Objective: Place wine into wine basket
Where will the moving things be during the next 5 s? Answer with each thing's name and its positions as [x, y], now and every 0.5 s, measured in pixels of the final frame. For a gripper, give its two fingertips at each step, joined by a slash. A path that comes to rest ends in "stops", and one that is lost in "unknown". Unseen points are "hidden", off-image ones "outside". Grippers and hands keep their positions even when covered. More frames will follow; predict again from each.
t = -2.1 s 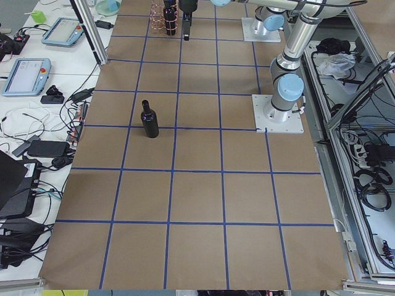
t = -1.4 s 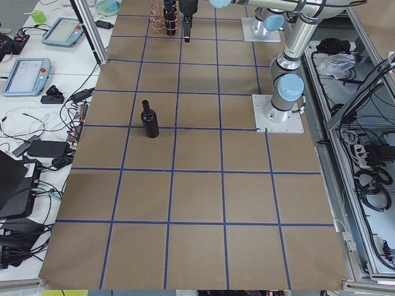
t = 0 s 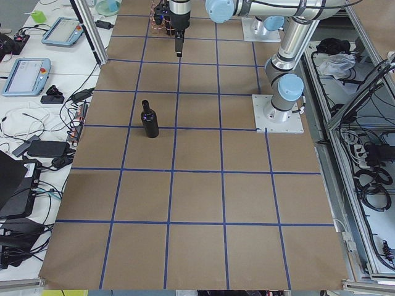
dark wine bottle: [149, 121] [149, 121] [149, 121] [149, 121] [149, 121] [149, 121] [152, 107] [156, 92] [159, 77] [175, 62] [188, 53]
robot's left gripper: [179, 57]/[181, 44] [161, 84]/[165, 69] [149, 101]/[153, 85] [144, 112]/[148, 96] [146, 113]/[148, 104] [148, 113]/[149, 105] [149, 113]/[150, 107] [149, 100]/[150, 95] [157, 68]/[158, 63] [177, 46]/[178, 42] [190, 43]/[191, 39]

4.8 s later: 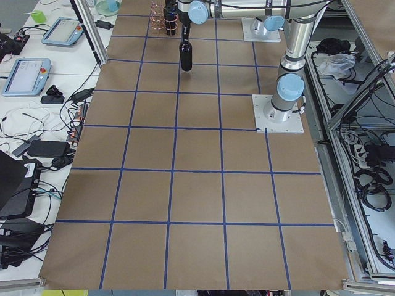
dark wine bottle: [186, 53] [192, 52] [194, 53] [196, 54] stops
robot's left gripper: [187, 43]/[187, 39] [193, 43]/[194, 39] [195, 43]/[196, 39] [197, 44]/[198, 40] [196, 44]/[198, 36] [188, 29]/[190, 17] [177, 40]/[178, 27] [177, 53]/[179, 40] [182, 52]/[183, 40] stops
robot's right gripper: outside outside outside outside outside outside outside [192, 8]/outside [196, 31]/[198, 20] [199, 36]/[200, 25] [197, 36]/[198, 27]

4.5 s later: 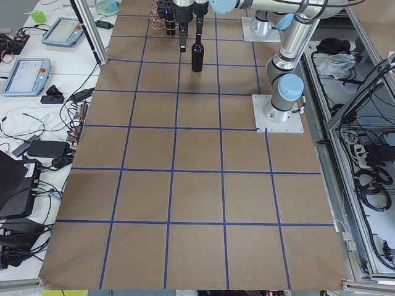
dark wine bottle: [197, 54] [197, 54] [197, 54] [197, 54] [197, 54] [197, 54] [197, 45] [196, 30] [195, 14] hidden hidden
robot's right gripper: [199, 36]/[200, 25] [197, 36]/[198, 27] [197, 36]/[197, 29] [197, 36]/[197, 30] [198, 37]/[198, 31] [198, 37]/[198, 32] [197, 36]/[198, 32] [194, 21]/[194, 17] outside outside outside

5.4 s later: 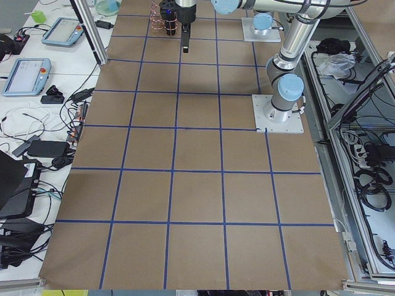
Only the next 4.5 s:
robot's left gripper: [186, 52]/[187, 40] [186, 52]/[187, 40] [186, 52]/[187, 40] [186, 52]/[187, 40] [186, 52]/[187, 40] [186, 52]/[187, 40] [186, 52]/[187, 40] [186, 52]/[187, 39] [187, 47]/[189, 35] [189, 41]/[191, 29]

